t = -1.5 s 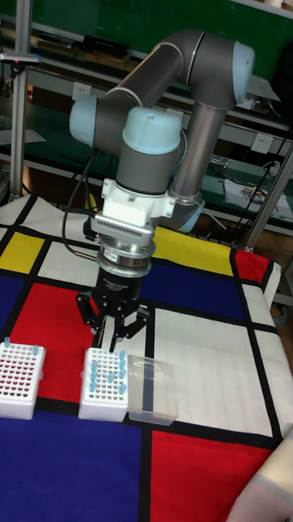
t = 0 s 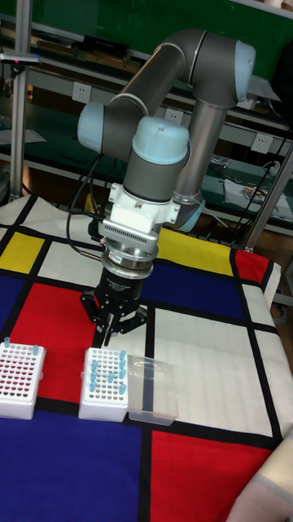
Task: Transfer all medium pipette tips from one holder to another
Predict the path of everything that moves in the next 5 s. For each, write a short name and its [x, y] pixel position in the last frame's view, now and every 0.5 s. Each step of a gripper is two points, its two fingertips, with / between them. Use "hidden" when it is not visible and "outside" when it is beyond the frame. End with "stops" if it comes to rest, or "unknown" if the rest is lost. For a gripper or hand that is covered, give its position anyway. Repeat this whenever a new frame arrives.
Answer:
blue pipette tip: [123, 356] [123, 356] [123, 356] [123, 356] [123, 356] [123, 356] [123, 356] [122, 357] [121, 356] [121, 351] [122, 346]
black two-finger gripper: [99, 344]/[106, 345] [105, 343]/[113, 345] [111, 341]/[120, 344] [116, 346]/[127, 349] [121, 352]/[132, 355] [119, 354]/[130, 357] [117, 356]/[128, 358] [116, 357]/[126, 359] [116, 356]/[124, 358] [117, 350]/[125, 352] [119, 343]/[127, 345]

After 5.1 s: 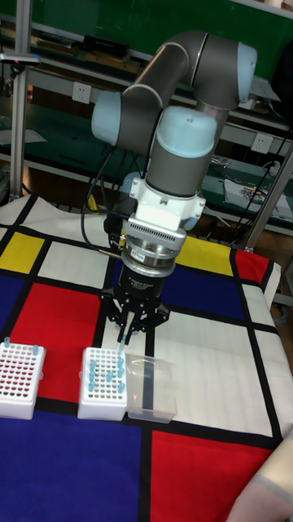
blue pipette tip: [122, 344] [109, 339] [97, 334] [82, 329] [60, 328] [49, 329] [37, 331] [28, 330] [19, 328] hidden hidden
black two-finger gripper: [119, 342]/[127, 344] [107, 335]/[115, 337] [94, 329]/[102, 331] [80, 324]/[88, 325] [58, 323]/[66, 324] [46, 324]/[54, 325] [34, 326]/[43, 327] [24, 325]/[33, 326] [15, 323]/[23, 325] [7, 324]/[12, 325] [0, 324]/[1, 326]

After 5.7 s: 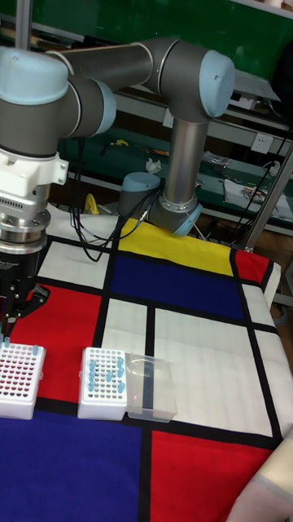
blue pipette tip: [1, 340] [1, 342] [2, 342] [2, 340] [2, 338] [3, 337] [4, 336] [3, 338] [2, 341] [1, 345] [1, 349]
black two-finger gripper: [0, 334]/[5, 336] [0, 336]/[5, 337] [0, 336]/[5, 338] [0, 335]/[5, 336] [0, 334]/[6, 335] [0, 334]/[7, 335] [0, 332]/[7, 334] [0, 333]/[7, 335] [0, 337]/[5, 339] [0, 341]/[3, 342] [0, 345]/[3, 346]

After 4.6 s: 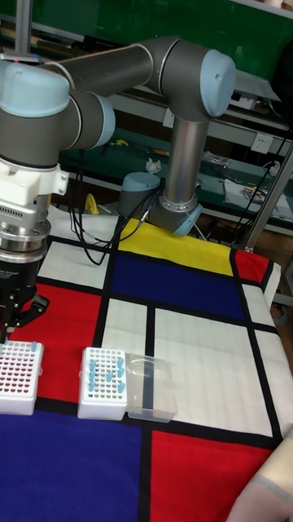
blue pipette tip: [0, 346] [1, 350] [1, 352] [7, 352] [14, 351] [19, 350] stops
white tip holder with clear lid: [14, 378] [14, 378] [14, 378] [19, 375] [26, 372] [31, 369] stops
black two-finger gripper: [0, 342]/[3, 343] [0, 346]/[4, 347] [0, 349]/[3, 350] [5, 346]/[11, 348] [10, 343]/[21, 345] [17, 341]/[31, 343] [29, 342]/[40, 345] [42, 344]/[50, 346] [51, 345]/[57, 347] [55, 343]/[59, 344] [70, 348]/[77, 349]

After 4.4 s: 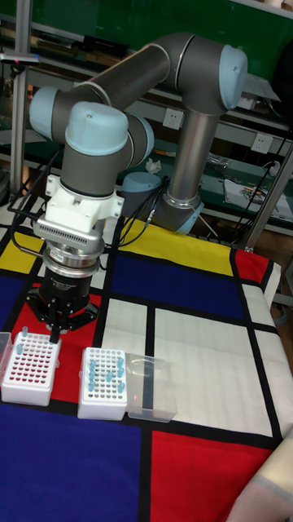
black two-finger gripper: [52, 342]/[55, 343] [67, 347]/[73, 348] [82, 352]/[91, 353] [98, 356]/[109, 358] [110, 360]/[123, 363] [120, 363]/[133, 367] [118, 364]/[132, 367] [117, 364]/[130, 367] [115, 364]/[128, 367] [114, 365]/[126, 367] [114, 366]/[124, 367]

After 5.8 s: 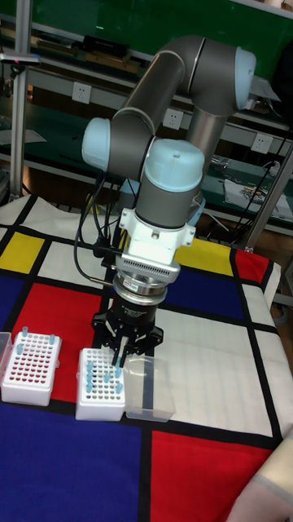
blue pipette tip: [117, 365] [117, 362] [118, 358] [116, 355] [109, 352] [88, 352] [68, 351] [60, 352] [56, 349] [55, 345] [54, 343]
black two-finger gripper: [113, 365]/[121, 367] [114, 361]/[122, 363] [115, 356]/[122, 358] [114, 352]/[121, 354] [107, 349]/[115, 351] [87, 348]/[95, 350] [66, 346]/[75, 348] [58, 348]/[66, 349] [54, 345]/[62, 347] [52, 341]/[60, 342] [51, 339]/[59, 340]

